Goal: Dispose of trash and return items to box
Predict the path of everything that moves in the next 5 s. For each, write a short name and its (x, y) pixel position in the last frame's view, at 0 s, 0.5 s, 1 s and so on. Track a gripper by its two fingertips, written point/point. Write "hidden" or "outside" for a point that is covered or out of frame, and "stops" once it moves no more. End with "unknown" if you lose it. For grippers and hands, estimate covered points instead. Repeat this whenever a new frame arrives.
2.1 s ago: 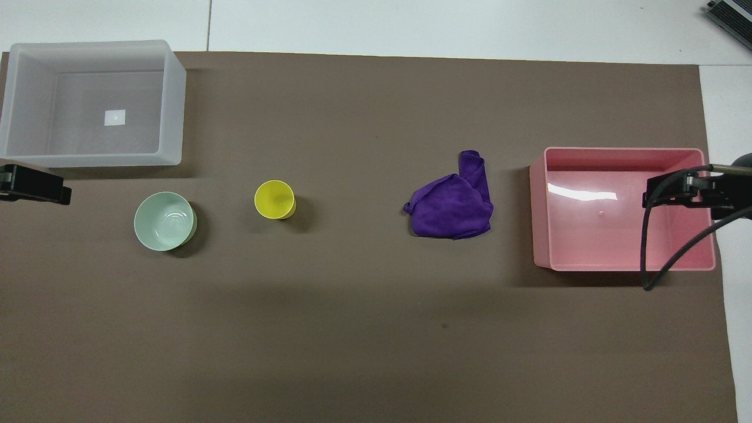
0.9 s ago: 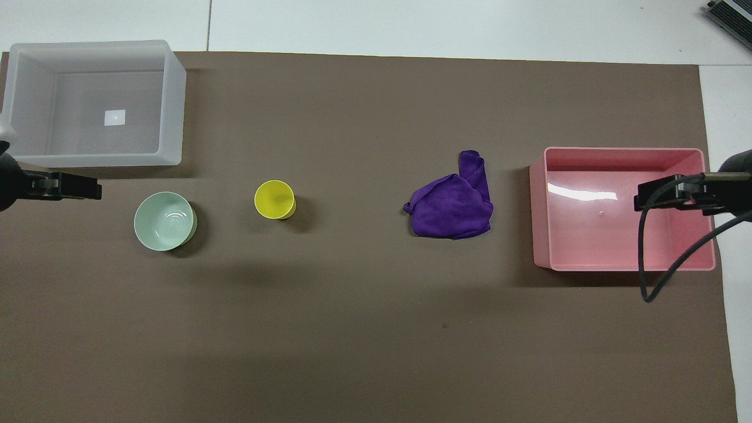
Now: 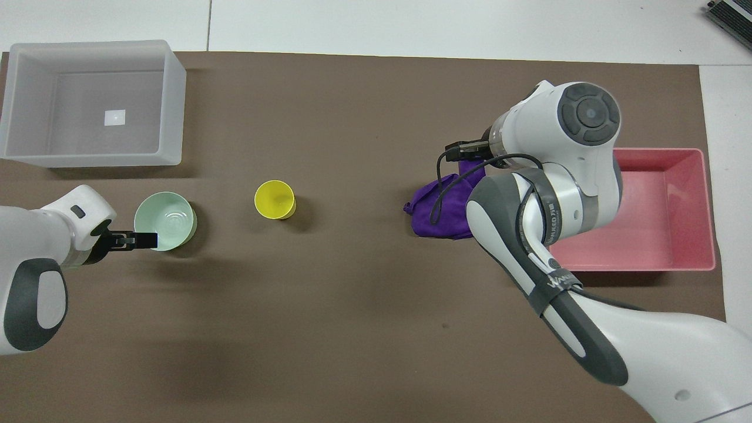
pale green bowl: (165, 221) (165, 221) (166, 221) (162, 222) (129, 199) (111, 134) (112, 97) (121, 97) (134, 107) stops
purple cloth: (452, 202) (452, 202) (452, 201) (460, 198) (501, 185) (598, 171) (608, 192) (589, 207) stops
robot's left gripper: (151, 238)/(106, 240) (161, 230)/(118, 231) (155, 230)/(136, 231) (135, 221)/(134, 221) (97, 197)/(95, 198) (78, 135)/(76, 135) (83, 100)/(81, 100) (92, 102)/(91, 102) (111, 114)/(110, 114) (116, 103)/(94, 107) (145, 106)/(97, 108)
robot's right gripper: (502, 152)/(458, 155) (485, 179)/(446, 184) (480, 192)/(458, 195) (478, 190)/(474, 190) (520, 174)/(516, 174) (625, 161)/(620, 161) (626, 186)/(622, 186) (615, 201)/(596, 201) (646, 187)/(598, 187) (632, 200)/(578, 195) (700, 202)/(634, 195)

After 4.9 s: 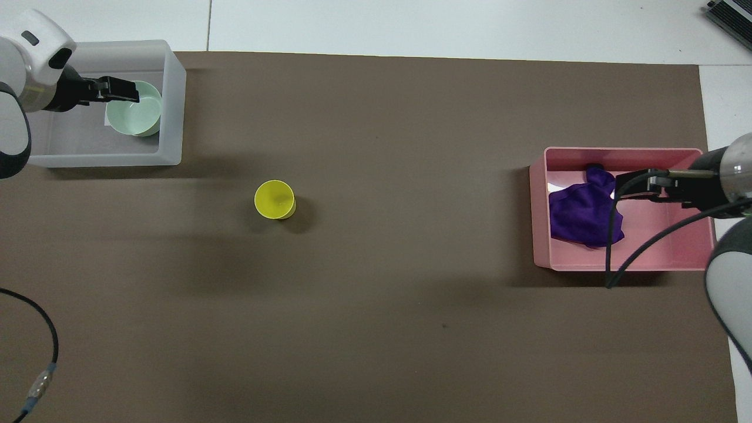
yellow cup: (275, 200) (275, 200) (275, 200) (275, 200) (267, 199) (214, 169) (121, 126) (92, 114) (121, 108) (132, 113) (129, 114)
robot's left gripper: (134, 97)/(87, 100) (200, 153)/(153, 152) (261, 192)/(217, 191) (274, 203)/(241, 201) (258, 201)/(257, 201) (200, 166)/(199, 166) (97, 125)/(95, 125) (77, 116)/(76, 116) (103, 109)/(102, 109) (118, 112)/(106, 113) (129, 104)/(83, 104)
robot's right gripper: (684, 200)/(621, 193) (738, 212)/(668, 203) (734, 222)/(667, 218) (733, 227)/(666, 223) stops

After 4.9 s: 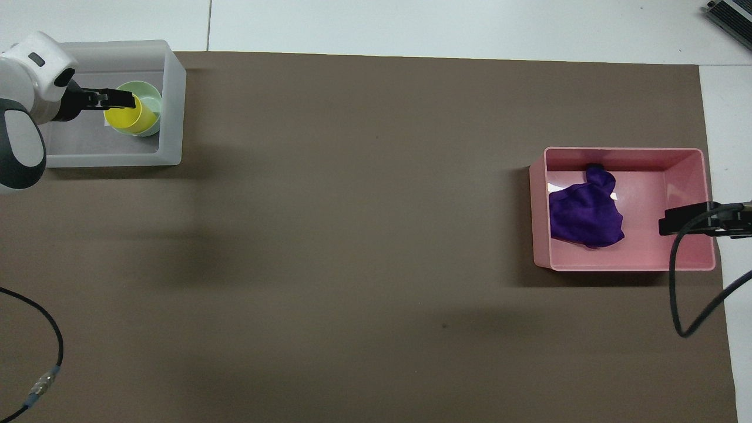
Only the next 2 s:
robot's left gripper: (128, 102)/(87, 104) (117, 124)/(62, 118) (84, 146)/(20, 134) (78, 164)/(12, 151) (81, 167)/(16, 155)

